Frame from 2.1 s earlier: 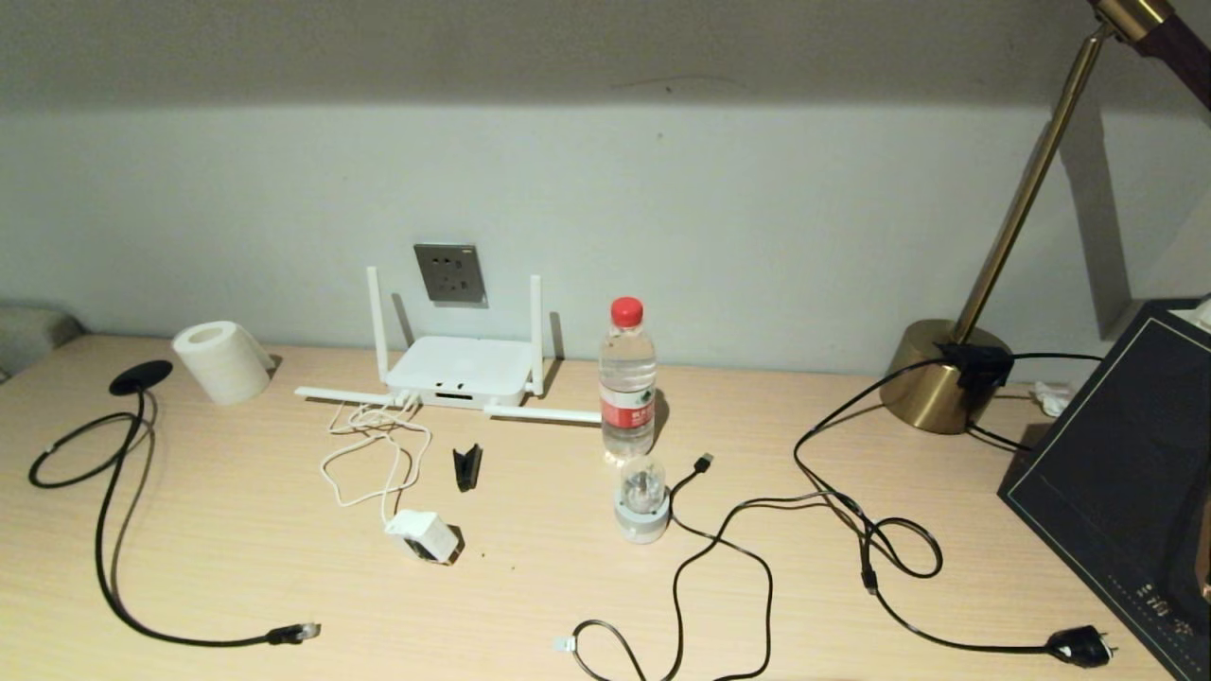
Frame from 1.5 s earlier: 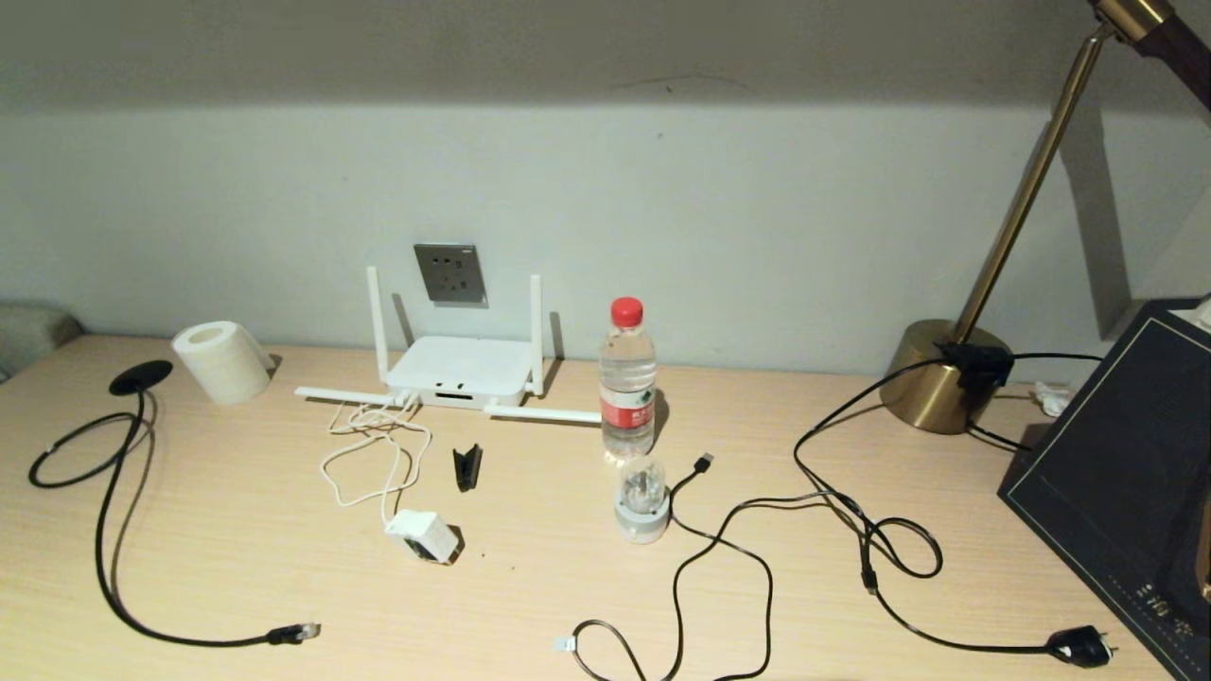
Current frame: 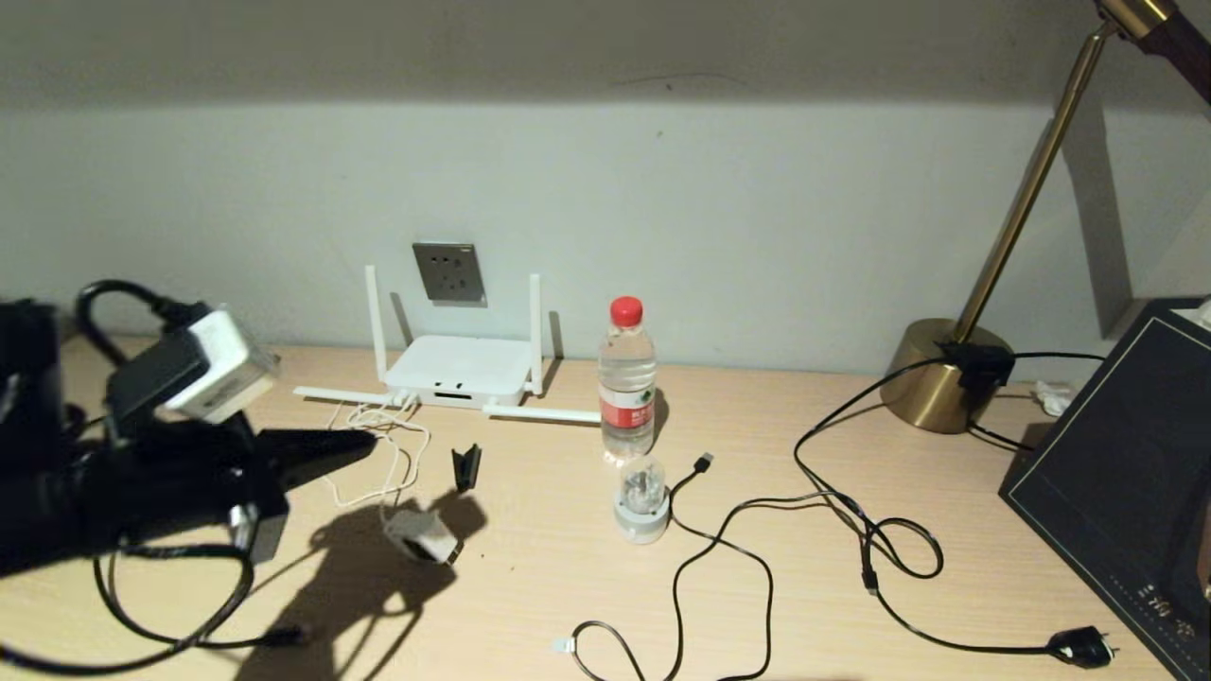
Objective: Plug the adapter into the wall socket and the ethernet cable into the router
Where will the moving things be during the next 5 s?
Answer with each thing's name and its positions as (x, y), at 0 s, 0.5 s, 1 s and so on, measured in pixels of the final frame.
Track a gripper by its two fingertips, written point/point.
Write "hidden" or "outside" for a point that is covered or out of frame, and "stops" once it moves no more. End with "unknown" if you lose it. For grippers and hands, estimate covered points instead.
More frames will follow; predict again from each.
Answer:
robot's left gripper: (361, 441)/(363, 443) (416, 441)/(416, 444) (378, 465)/(377, 468) (427, 455)/(396, 506) (437, 473)/(387, 552) (440, 499)/(386, 590) (443, 519)/(391, 614) (440, 518)/(389, 615) (444, 517)/(395, 611) (439, 529)/(405, 595) (432, 548)/(419, 574)

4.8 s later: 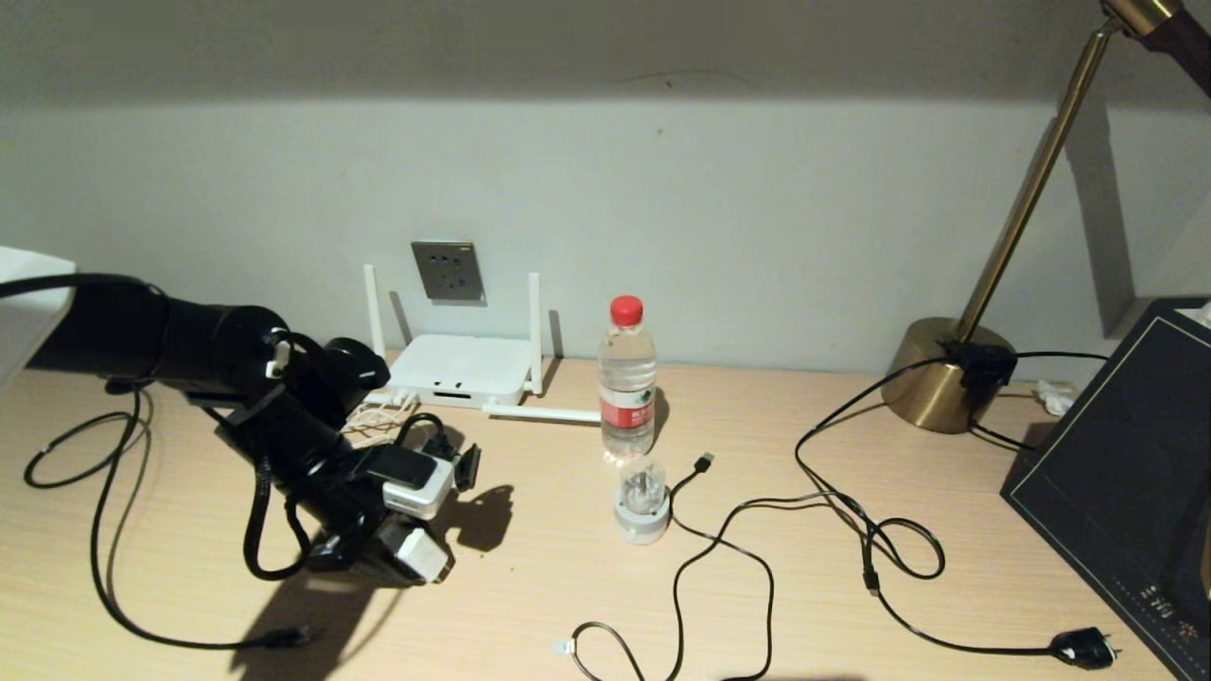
white power adapter: (414, 550) (398, 535) (344, 488) (289, 442) (335, 371) (376, 336) (407, 307) (413, 301) (420, 294) stops
robot's left gripper: (431, 545)/(415, 576) (432, 549)/(420, 574) (416, 478)/(411, 507) (294, 430)/(308, 444) (341, 353)/(361, 360) (388, 299)/(408, 305) (414, 299)/(433, 303) (417, 293)/(435, 295) (424, 284)/(442, 286) stops

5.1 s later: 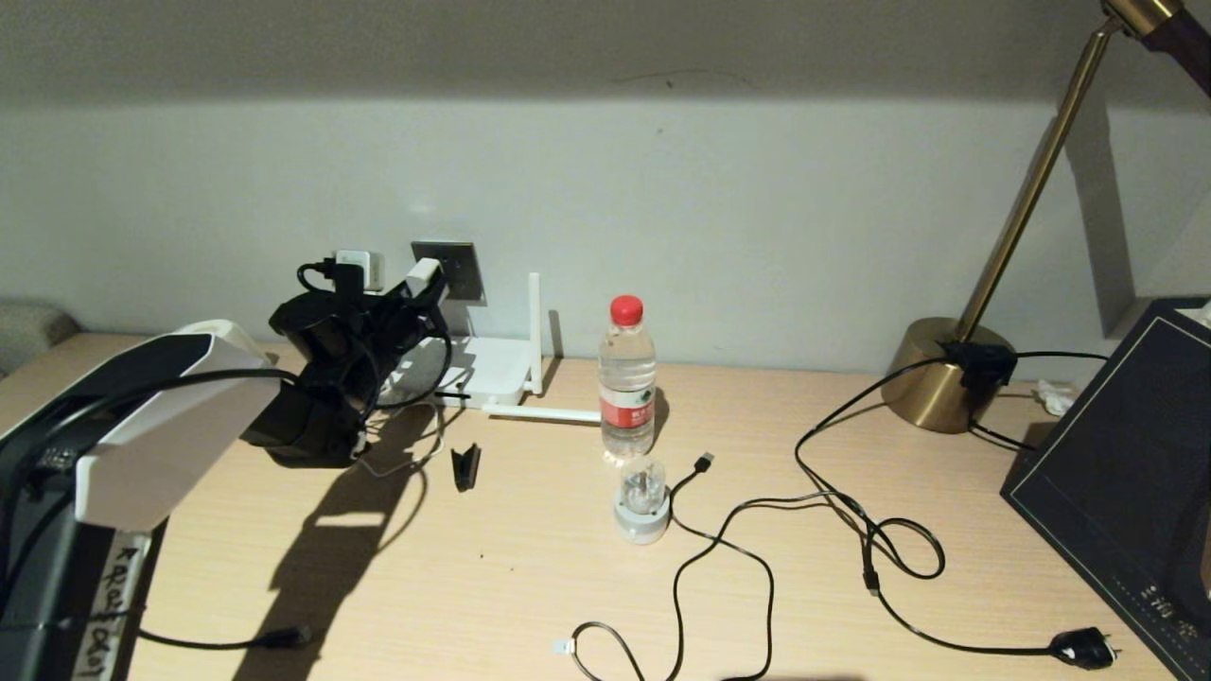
robot's left gripper: (427, 276)/(445, 277) (429, 273)/(447, 275) (432, 271)/(449, 273) (439, 270)/(457, 272) (442, 270)/(460, 272) (445, 267)/(462, 267) (451, 265)/(469, 265) (449, 262)/(467, 262) (438, 259)/(456, 259) stops

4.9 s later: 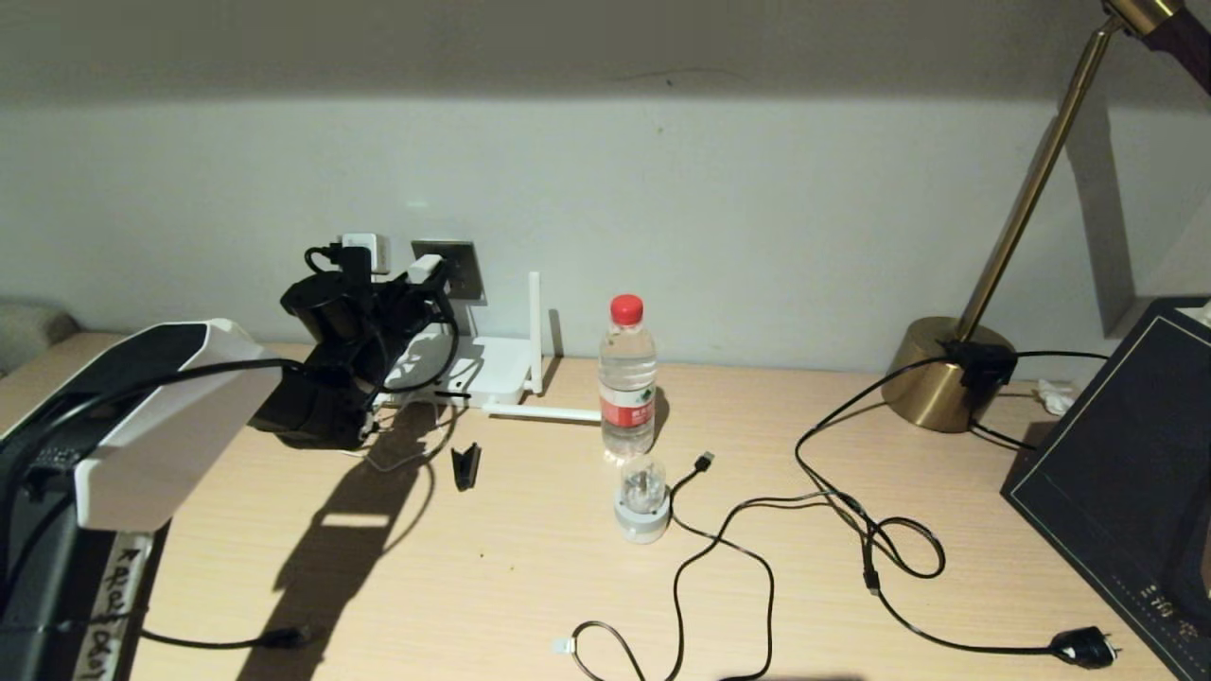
white power adapter: (424, 280) (429, 283) (434, 285) (435, 284) (437, 284) (439, 284) (443, 284) stops
robot's left gripper: (430, 263)/(449, 263) (437, 269)/(455, 269) (442, 274)/(460, 275) (442, 268)/(460, 269) (442, 266)/(460, 267) (444, 266)/(462, 267) (456, 269)/(474, 270) (467, 271)/(485, 271) (461, 273)/(479, 274) (451, 270)/(469, 271) (445, 273)/(463, 273)

